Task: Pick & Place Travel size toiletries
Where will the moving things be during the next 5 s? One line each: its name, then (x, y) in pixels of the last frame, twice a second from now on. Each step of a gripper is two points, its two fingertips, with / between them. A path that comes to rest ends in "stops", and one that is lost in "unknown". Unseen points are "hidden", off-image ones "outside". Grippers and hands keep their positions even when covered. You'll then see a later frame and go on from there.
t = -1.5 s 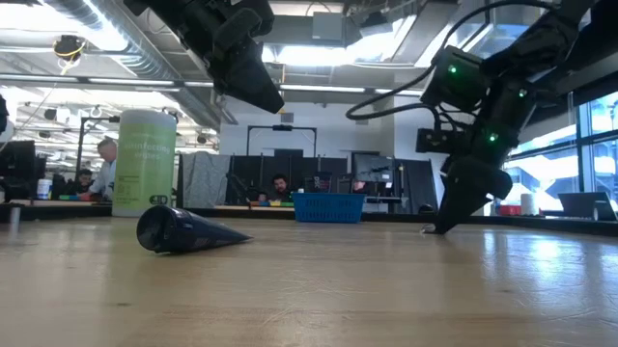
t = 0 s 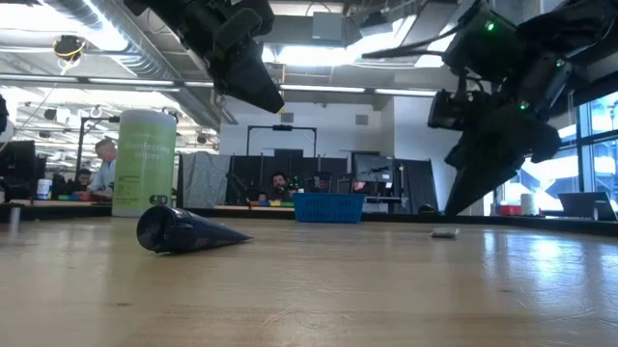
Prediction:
flat item in clear plastic wrapper: (444, 233) (444, 233) (444, 233) (444, 233) (444, 233) (443, 233) (435, 235) (426, 237) (423, 238) (421, 238) (407, 238)
robot's left gripper: (278, 110)/(282, 105) (279, 109)/(284, 103) (279, 109)/(284, 103) (279, 109)/(284, 103) (278, 109)/(284, 103) (278, 109)/(284, 103) (279, 109)/(284, 103) (281, 106)/(287, 100) (288, 113)/(292, 106) (334, 159)/(336, 158) (354, 165)/(357, 164)
robot's right gripper: (447, 216)/(447, 216) (440, 210)/(439, 210) (426, 209)/(433, 210) (448, 222)/(458, 222) (445, 220)/(456, 219) (458, 231)/(466, 228) (439, 234)/(448, 232) (428, 231)/(437, 233) (430, 229)/(438, 232) (426, 227)/(436, 230) (416, 221)/(424, 224)

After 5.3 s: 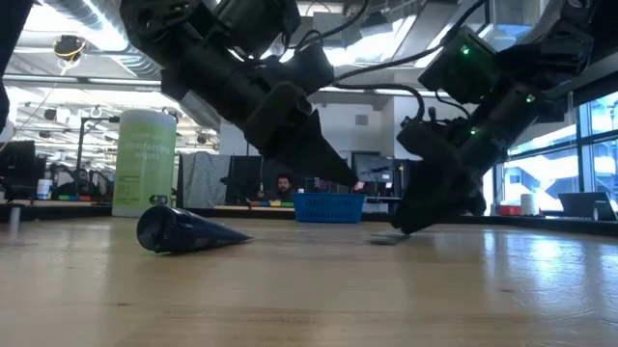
flat item in clear plastic wrapper: (388, 238) (365, 240) (369, 239) stops
robot's left gripper: (354, 180)/(356, 180) (346, 190)/(348, 190) (331, 207)/(338, 202) (330, 211)/(339, 204) (348, 242)/(360, 228) (347, 244)/(361, 225) (346, 245)/(359, 226) (347, 244)/(359, 226) (347, 245)/(359, 226) (346, 245)/(359, 224) (330, 259)/(342, 236)
robot's right gripper: (399, 232)/(409, 237) (388, 226)/(395, 233) (389, 228)/(398, 234) (393, 231)/(401, 235) (394, 231)/(402, 236) (394, 232)/(402, 236) (394, 216)/(400, 222) (393, 216)/(400, 221) (394, 237)/(402, 241) stops

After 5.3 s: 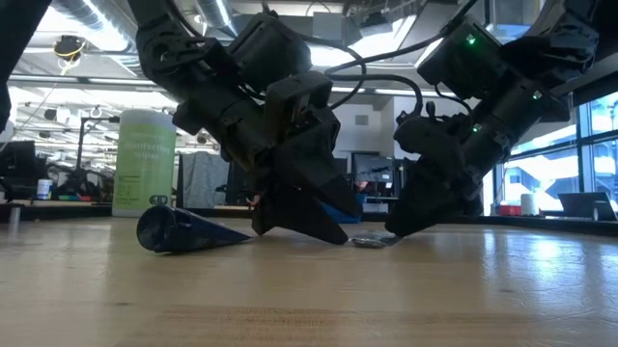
flat item in clear plastic wrapper: (374, 240) (373, 240) (371, 240) (370, 240) (370, 240) (364, 241) (359, 240) (361, 241) (367, 243) stops
robot's right gripper: (393, 238)/(402, 242) (387, 233)/(395, 238) (387, 232)/(395, 238) (379, 226)/(387, 232) (382, 211)/(388, 219) (381, 229)/(387, 232) (352, 245)/(359, 245) (355, 248)/(359, 248) (365, 239)/(365, 239) (362, 212)/(363, 213) (355, 220)/(360, 222)

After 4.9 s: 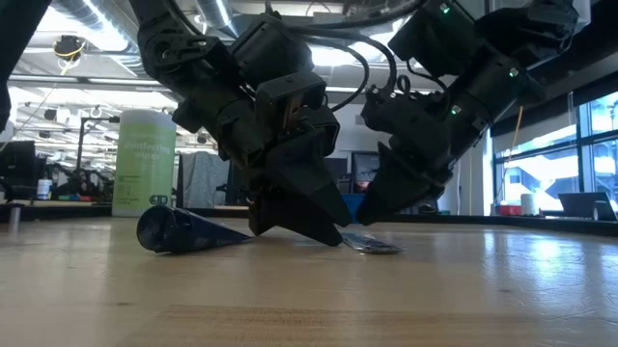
robot's left gripper: (331, 257)/(340, 240) (331, 251)/(339, 234) (329, 241)/(336, 223) (330, 240)/(337, 221) (331, 239)/(338, 221) (334, 237)/(341, 220) (336, 237)/(344, 221) (341, 234)/(352, 220) (348, 234)/(366, 210) (340, 242)/(358, 218) (341, 241)/(358, 217)
robot's right gripper: (358, 221)/(362, 223) (349, 213)/(359, 219) (354, 215)/(361, 216) (354, 216)/(359, 217) (347, 209)/(347, 209) (347, 235)/(347, 235) (359, 241)/(359, 241) (359, 242)/(359, 242) (356, 241)/(356, 241) (368, 202)/(368, 202) (354, 210)/(354, 210)

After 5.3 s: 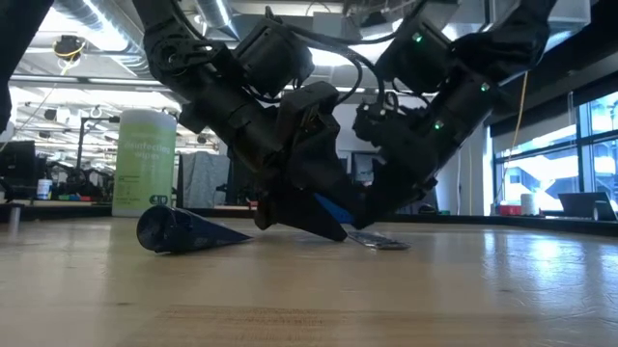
flat item in clear plastic wrapper: (376, 241) (387, 240) (399, 241) (405, 241) (405, 241) (404, 241) (397, 241) (385, 240) (375, 240) (387, 238) (381, 234)
robot's left gripper: (341, 242)/(358, 217) (340, 242)/(357, 216) (343, 240)/(364, 215) (359, 243)/(384, 217) (346, 262)/(371, 237) (348, 251)/(367, 232) (350, 248)/(368, 229) (351, 247)/(369, 228) (352, 246)/(370, 227) (359, 240)/(376, 220) (355, 241)/(371, 219)
robot's right gripper: (354, 226)/(354, 226) (378, 236)/(378, 236) (399, 192)/(399, 192) (456, 242)/(456, 242) (439, 245)/(439, 245) (421, 234)/(421, 234) (452, 240)/(452, 240) (410, 252)/(410, 252) (389, 243)/(389, 243) (370, 252)/(370, 252) (366, 254)/(366, 254)

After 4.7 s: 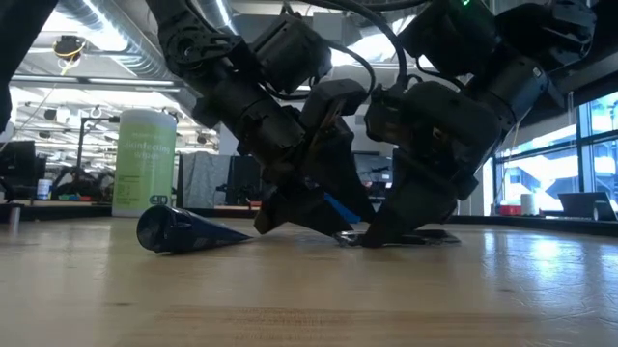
flat item in clear plastic wrapper: (396, 237) (371, 232) (368, 229) (367, 225) (373, 220) (353, 185) (266, 74) (108, 41) (4, 86) hidden hidden
robot's left gripper: (357, 241)/(374, 221) (341, 241)/(355, 212) (341, 251)/(357, 228) (341, 251)/(347, 244) (343, 249)/(344, 248) (314, 198)/(314, 197) (226, 88)/(227, 87) (39, 37)/(39, 36) outside outside outside
robot's right gripper: (366, 254)/(366, 254) (365, 255)/(365, 255) (365, 255)/(365, 255) (365, 255)/(365, 255) (376, 249)/(375, 250) (486, 193)/(479, 200) (485, 198)/(484, 199) (479, 198)/(478, 199) (475, 197)/(473, 199) stops

